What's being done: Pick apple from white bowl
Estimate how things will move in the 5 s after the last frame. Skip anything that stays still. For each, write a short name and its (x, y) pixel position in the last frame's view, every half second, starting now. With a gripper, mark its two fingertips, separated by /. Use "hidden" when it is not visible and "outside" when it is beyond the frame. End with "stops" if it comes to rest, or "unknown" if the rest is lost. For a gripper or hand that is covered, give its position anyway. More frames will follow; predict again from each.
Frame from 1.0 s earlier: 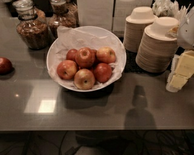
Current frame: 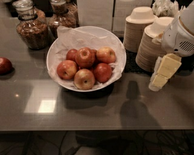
robot gripper with yellow fingers: (153, 88)/(153, 41) (145, 85)/(144, 37) (136, 82)/(135, 32) (124, 78)/(120, 29) (111, 74)/(105, 31) (100, 75)/(95, 33) (89, 76)/(84, 34) (84, 72)/(82, 34) (80, 68)/(81, 33) (80, 68)/(83, 35) (82, 68)/(85, 39)

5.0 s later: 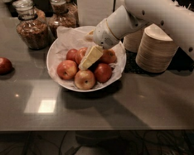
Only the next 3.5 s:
red apple: (85, 58) (86, 57) (86, 56) (87, 56) (89, 54) (106, 38) (108, 35) (106, 36)
robot gripper with yellow fingers: (82, 68)/(85, 39) (83, 67)/(85, 44) (85, 65)/(86, 48) (85, 65)/(87, 47) (87, 64)/(89, 46) (105, 48)/(106, 28) (107, 45)/(107, 24) (105, 47)/(105, 25)

